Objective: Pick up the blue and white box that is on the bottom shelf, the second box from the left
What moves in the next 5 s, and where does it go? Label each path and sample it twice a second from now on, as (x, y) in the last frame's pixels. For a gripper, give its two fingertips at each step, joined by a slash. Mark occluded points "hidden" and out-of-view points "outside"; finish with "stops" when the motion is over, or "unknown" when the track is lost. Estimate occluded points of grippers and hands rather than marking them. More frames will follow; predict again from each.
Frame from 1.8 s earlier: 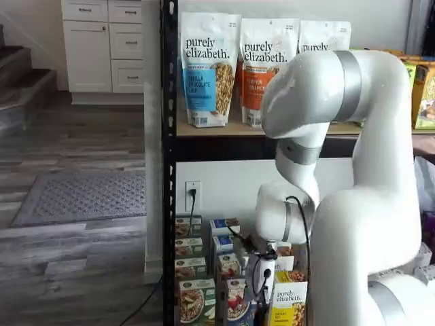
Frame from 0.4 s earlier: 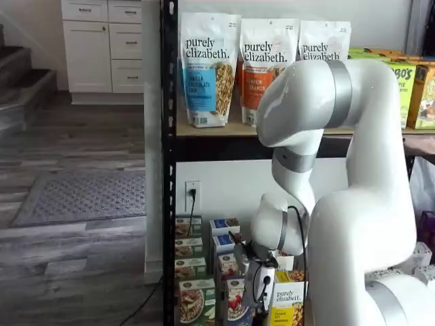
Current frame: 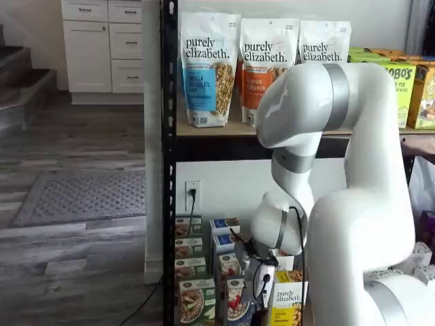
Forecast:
robot gripper: (256, 325)/(253, 319) (251, 323)/(249, 316) (247, 316)/(245, 310) (245, 311)/(243, 306) (243, 306)/(242, 301) (242, 301)/(241, 296) (242, 299)/(241, 294) (242, 298)/(241, 294) (243, 299)/(242, 295) (244, 302)/(243, 297) (244, 304)/(243, 299)

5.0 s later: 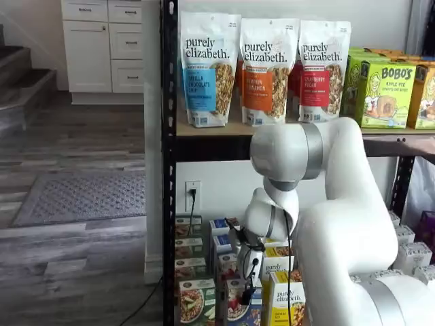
blue and white cereal box: (243, 308) (243, 308) (243, 308) (244, 308) (244, 308) (246, 311) (248, 313) (255, 318) (262, 321) (262, 320) (262, 316)
robot gripper: (244, 304)/(243, 299) (243, 305)/(242, 299) (243, 305)/(241, 300) (243, 305)/(241, 300) (243, 305)/(241, 300) (244, 309)/(243, 304) (246, 313)/(244, 308) (251, 321)/(250, 316) (259, 325)/(256, 322) (259, 325)/(256, 322) (260, 320)/(257, 315)

